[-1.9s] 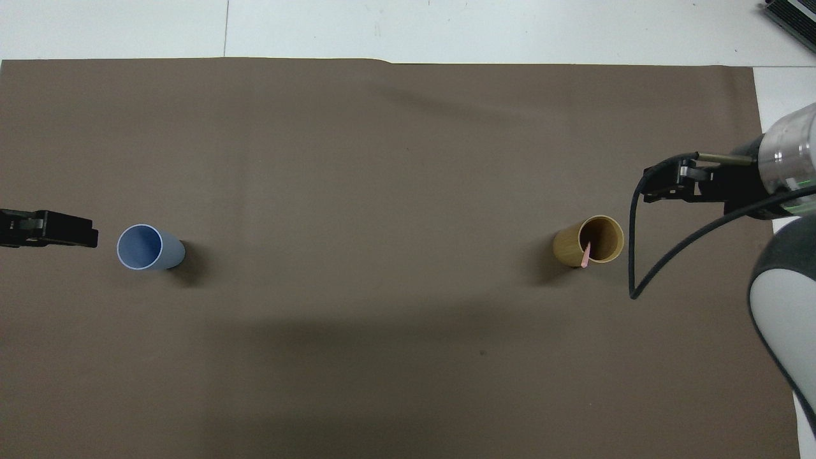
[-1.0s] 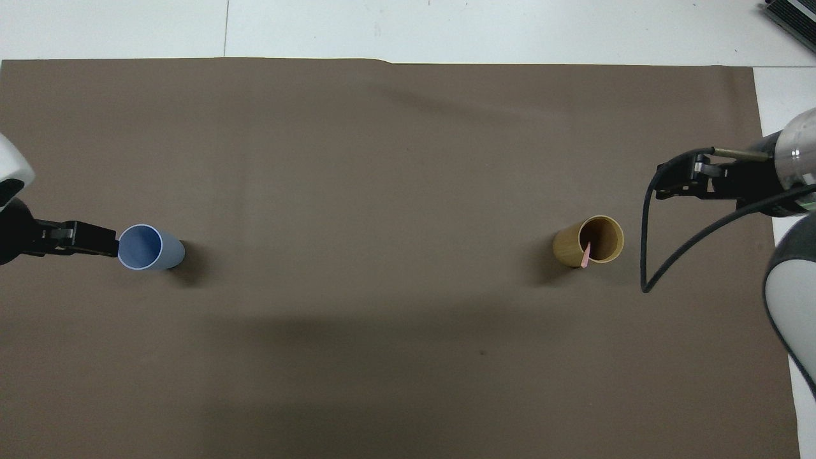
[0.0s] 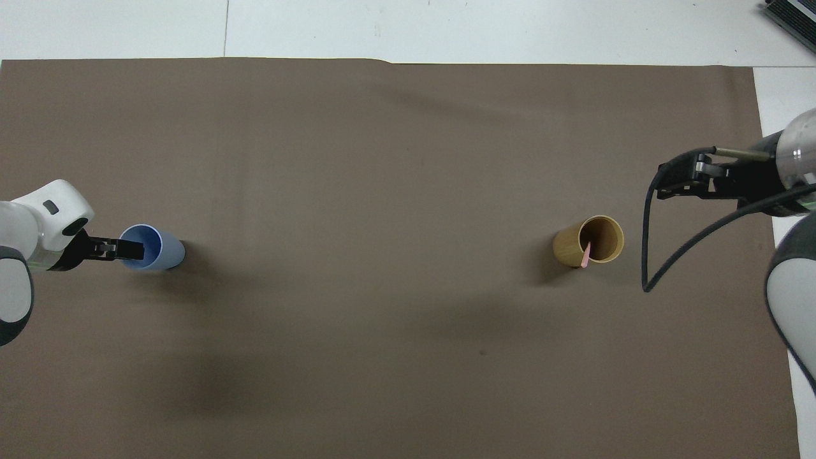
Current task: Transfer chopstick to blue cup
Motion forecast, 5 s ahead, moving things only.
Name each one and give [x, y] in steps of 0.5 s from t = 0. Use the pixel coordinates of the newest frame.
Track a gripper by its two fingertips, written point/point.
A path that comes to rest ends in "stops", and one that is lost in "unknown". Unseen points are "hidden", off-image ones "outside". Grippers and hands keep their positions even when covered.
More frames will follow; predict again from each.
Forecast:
blue cup: [149, 249] [149, 249] [160, 248] [254, 244] [336, 255] [339, 248] stops
robot's left gripper: [136, 251]/[85, 251] [141, 250]/[104, 249] [133, 246]/[130, 246] [246, 246]/[243, 246] [316, 257]/[314, 257] [320, 251]/[317, 251] [330, 245]/[292, 253] [216, 233]/[156, 235] [110, 228]/[45, 225] [98, 233]/[30, 229] [109, 240]/[41, 234]
robot's right gripper: [736, 203]/[662, 189] [747, 203]/[672, 187] [747, 203]/[673, 187] [756, 203]/[682, 186] [755, 204]/[681, 187] [755, 204]/[681, 187] [755, 204]/[681, 187] [755, 204]/[681, 187] [752, 204]/[678, 187] [710, 207]/[640, 195] [626, 222]/[564, 213]

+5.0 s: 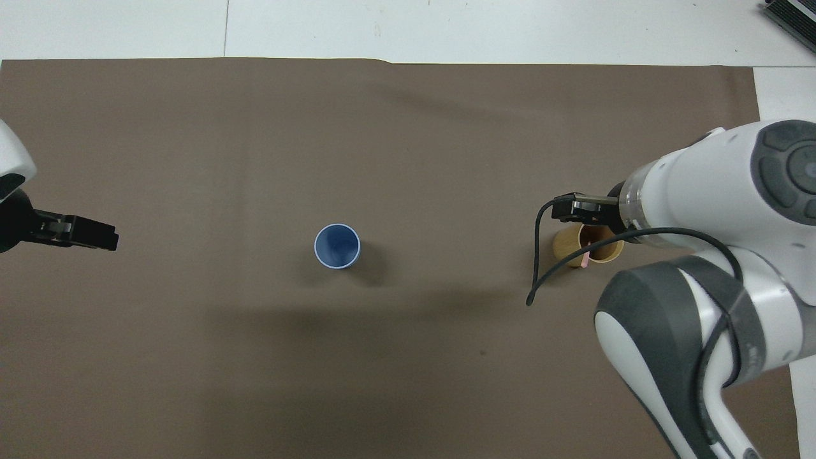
pink chopstick: [587, 254] hidden hidden hidden [581, 242] [591, 234] [600, 225] [588, 230] [522, 236] [433, 238] hidden
yellow cup: [589, 241] [589, 241] [589, 241] [587, 239] [575, 232] [575, 232] [575, 232] [575, 232] [575, 232] hidden [575, 232]
robot's left gripper: [111, 241]/[43, 234] [121, 245]/[53, 237] [133, 249]/[66, 239] [122, 247]/[54, 239] stops
robot's right gripper: [624, 223]/[563, 214] [599, 247]/[542, 240] [608, 271]/[560, 266] [599, 266]/[573, 264] [588, 262]/[583, 261] [604, 249]/[598, 248] [629, 239]/[623, 238] [630, 245]/[624, 243] [558, 254]/[552, 251] [420, 261]/[414, 257] [338, 280]/[333, 277]

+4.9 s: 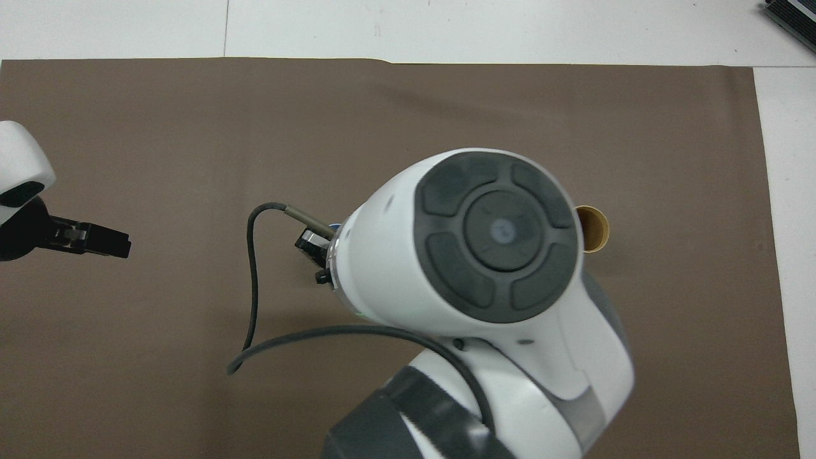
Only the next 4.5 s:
robot's right gripper: [347, 273]/[341, 270] [324, 268]/[319, 265] [327, 262]/[322, 259] [332, 266]/[328, 263] [355, 275]/[311, 246] [453, 218]/[400, 182] [614, 228]/[547, 207] [712, 227]/[640, 217] [727, 213]/[652, 206] [727, 212]/[652, 206]

